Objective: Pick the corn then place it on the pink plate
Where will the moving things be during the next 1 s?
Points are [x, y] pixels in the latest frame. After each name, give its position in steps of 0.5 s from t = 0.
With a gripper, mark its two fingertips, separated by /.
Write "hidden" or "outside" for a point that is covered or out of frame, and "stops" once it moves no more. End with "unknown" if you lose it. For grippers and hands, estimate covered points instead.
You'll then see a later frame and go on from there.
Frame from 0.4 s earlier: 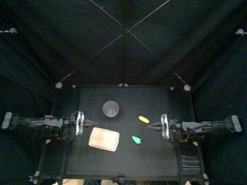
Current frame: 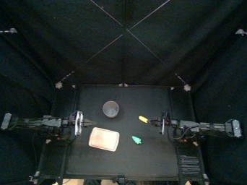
right gripper: [147, 121]/[147, 122] [149, 120]/[149, 122] [151, 115]/[147, 124]

